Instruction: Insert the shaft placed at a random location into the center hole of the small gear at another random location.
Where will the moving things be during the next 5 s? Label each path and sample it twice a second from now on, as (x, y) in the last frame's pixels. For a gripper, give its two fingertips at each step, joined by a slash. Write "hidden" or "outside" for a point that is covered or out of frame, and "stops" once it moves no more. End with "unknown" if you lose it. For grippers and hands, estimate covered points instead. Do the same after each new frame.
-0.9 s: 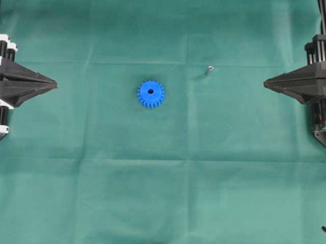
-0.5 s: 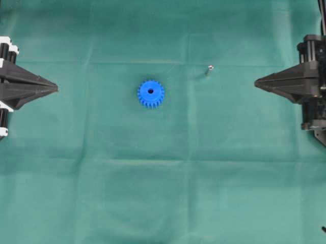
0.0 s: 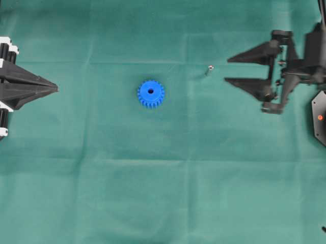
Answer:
small metal shaft: (209, 71) (209, 71) (209, 71) (209, 71) (209, 67) (207, 64) (189, 71) (159, 82) (150, 85) (150, 88) (150, 90)
robot's right gripper: (221, 81)/(224, 55) (205, 80)/(212, 55) (201, 80)/(208, 56) (205, 66)/(207, 62) (205, 61)/(207, 57) (206, 58)/(207, 54) (185, 68)/(186, 63) (150, 80)/(151, 75) (144, 82)/(145, 77) (144, 85)/(145, 81) (144, 88)/(145, 84)

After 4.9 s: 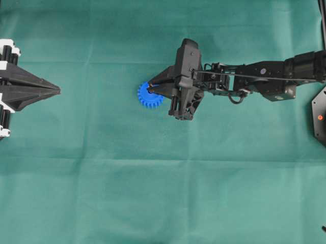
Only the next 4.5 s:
robot's right gripper: (144, 87)/(145, 83) (143, 90)/(144, 86) (143, 90)/(144, 86) (141, 102)/(145, 74) (139, 94)/(143, 66) (147, 92)/(151, 64) (185, 95)/(189, 66) (204, 94)/(207, 65) stops

